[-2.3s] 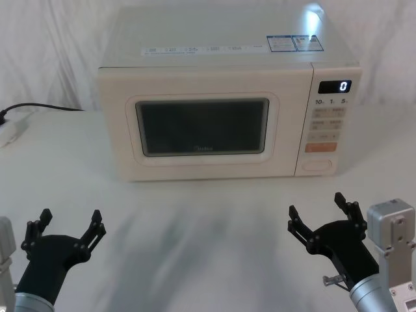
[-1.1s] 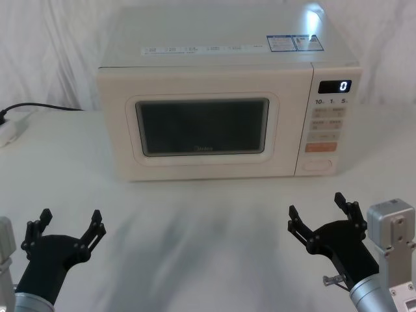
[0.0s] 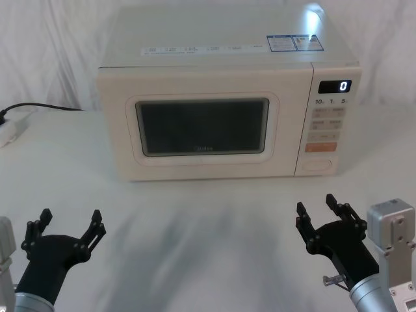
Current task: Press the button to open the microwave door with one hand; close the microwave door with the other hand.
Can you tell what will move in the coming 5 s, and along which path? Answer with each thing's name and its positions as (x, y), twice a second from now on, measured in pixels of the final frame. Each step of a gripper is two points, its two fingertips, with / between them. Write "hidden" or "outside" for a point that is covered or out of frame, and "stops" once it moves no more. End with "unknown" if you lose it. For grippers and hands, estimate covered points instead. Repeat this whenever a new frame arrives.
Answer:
right gripper: (300, 204)/(330, 196) (307, 202)/(324, 198) (314, 201)/(319, 200) (317, 188)/(322, 187) (315, 178)/(319, 177) (316, 174)/(319, 172) (319, 171)/(323, 170) (320, 169)/(324, 168) (318, 166)/(322, 166) (316, 164)/(320, 163) (315, 163)/(319, 162)

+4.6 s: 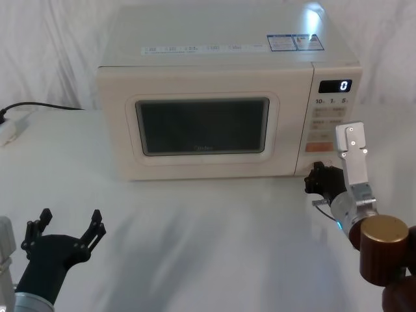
white microwave door: (205, 123) (205, 123) (205, 123) (205, 123) (191, 150) (165, 177) (149, 187) stops
right gripper: (316, 163)/(320, 162) (315, 162)/(319, 162) (315, 161)/(319, 160) (315, 159)/(319, 159) (315, 158)/(319, 158) (321, 159)/(325, 158) (323, 162)/(327, 161) (322, 164)/(326, 163) (322, 170)/(327, 168) (322, 175)/(327, 174) (319, 176)/(328, 174)

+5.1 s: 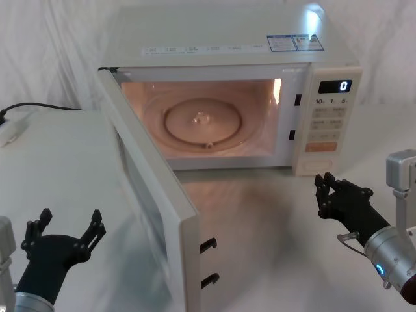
left gripper: (47, 210)/(97, 211) (47, 210)/(97, 211) (47, 210)/(97, 211) (47, 210)/(97, 211) (47, 210)/(97, 211) (49, 210)/(95, 211) (54, 211)/(89, 211) (63, 212)/(79, 212) (73, 214)/(79, 214) (79, 206)/(84, 207) (80, 192)/(85, 196)
right gripper: (318, 176)/(328, 174) (308, 177)/(335, 171) (302, 180)/(342, 170) stops

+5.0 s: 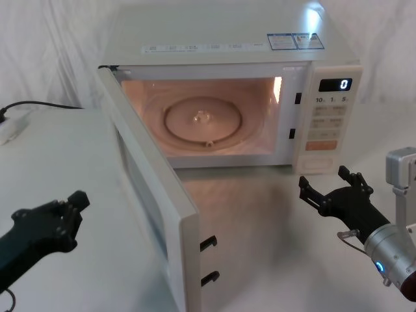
white microwave door: (148, 187) (149, 187) (156, 183) (174, 174) (195, 157) (201, 148) (205, 140) (204, 130) (204, 126) (204, 122) (203, 117)
left gripper: (80, 192)/(85, 196) (116, 174)/(121, 177) (152, 165)/(156, 168) (180, 146)/(185, 150) (216, 127)/(220, 130) (216, 118)/(220, 120) (224, 107)/(228, 109) (220, 94)/(225, 95) (219, 90)/(224, 91) (219, 86)/(223, 87) (218, 81)/(222, 82)

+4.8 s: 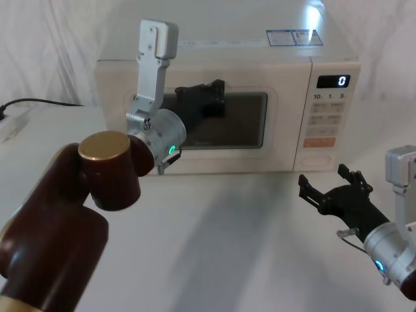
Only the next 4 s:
left gripper: (218, 81)/(223, 82) (217, 81)/(222, 82) (175, 102)/(179, 104) (132, 124)/(137, 126) (90, 169)/(95, 170) (82, 177)/(89, 177) (75, 174)/(99, 175) (67, 172)/(109, 174) (62, 172)/(114, 175)

